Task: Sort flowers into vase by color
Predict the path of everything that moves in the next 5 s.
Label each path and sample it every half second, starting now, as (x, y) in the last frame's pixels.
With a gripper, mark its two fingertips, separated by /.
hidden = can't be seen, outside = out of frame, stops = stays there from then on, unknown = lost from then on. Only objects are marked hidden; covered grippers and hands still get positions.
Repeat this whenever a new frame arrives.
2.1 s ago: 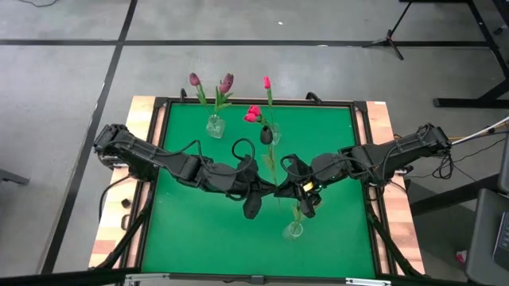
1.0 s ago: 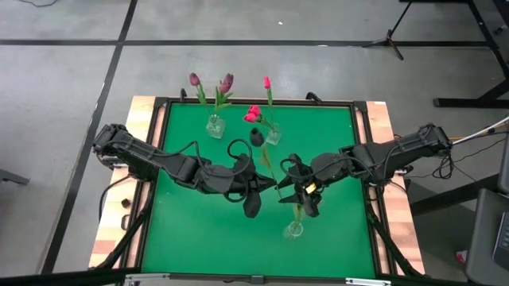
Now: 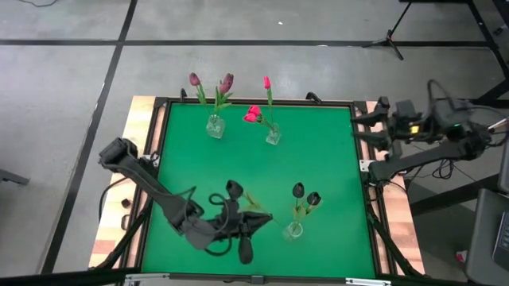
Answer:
black tulip: (251, 202) (262, 207) (272, 213) (278, 215) (283, 216) (287, 218) stops
robot's left gripper: (272, 216)/(272, 216) (287, 217)/(287, 217) (286, 219)/(286, 219) (289, 221)/(289, 221) (289, 221)/(289, 221) (290, 222)/(290, 222) (292, 221)/(292, 221) (293, 218)/(295, 225) (285, 221)/(287, 229) (269, 213)/(272, 220) (241, 193)/(241, 201)
robot's right gripper: (347, 137)/(345, 124) (351, 140)/(349, 129) (351, 141)/(350, 129) (351, 141)/(350, 129) (351, 141)/(350, 129) (351, 141)/(350, 129) (351, 143)/(349, 132) (351, 146)/(349, 134) (351, 146)/(349, 134) (353, 145)/(351, 133) (363, 138)/(359, 127)

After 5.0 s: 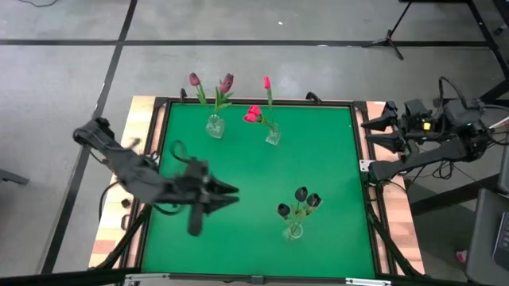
robot's left gripper: (241, 193)/(241, 201) (195, 207)/(189, 219) (171, 238)/(161, 249) (154, 225)/(144, 233) (132, 183)/(122, 189) (119, 152)/(109, 158) (143, 176)/(134, 181) (158, 188)/(150, 193) (177, 204)/(171, 210) (177, 209)/(171, 214) (176, 211)/(170, 216)
robot's right gripper: (363, 138)/(359, 127) (410, 124)/(400, 113) (393, 138)/(384, 127) (389, 142)/(379, 131) (397, 136)/(387, 126) (394, 132)/(385, 123) (366, 152)/(358, 143) (341, 168)/(336, 159) (326, 178)/(323, 169) (322, 181)/(319, 171) (322, 183)/(319, 172)

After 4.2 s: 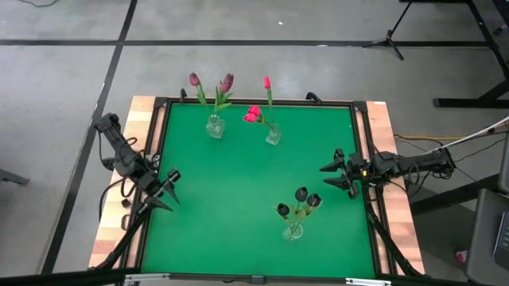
robot's left gripper: (178, 205)/(172, 211) (172, 214)/(166, 219) (185, 201)/(180, 207) (199, 178)/(196, 185) (201, 174)/(198, 180) (202, 168)/(200, 175) stops
robot's right gripper: (323, 181)/(320, 171) (322, 183)/(319, 172) (322, 182)/(319, 172) (320, 171)/(319, 160) (319, 162)/(319, 152) (319, 161)/(319, 151) stops

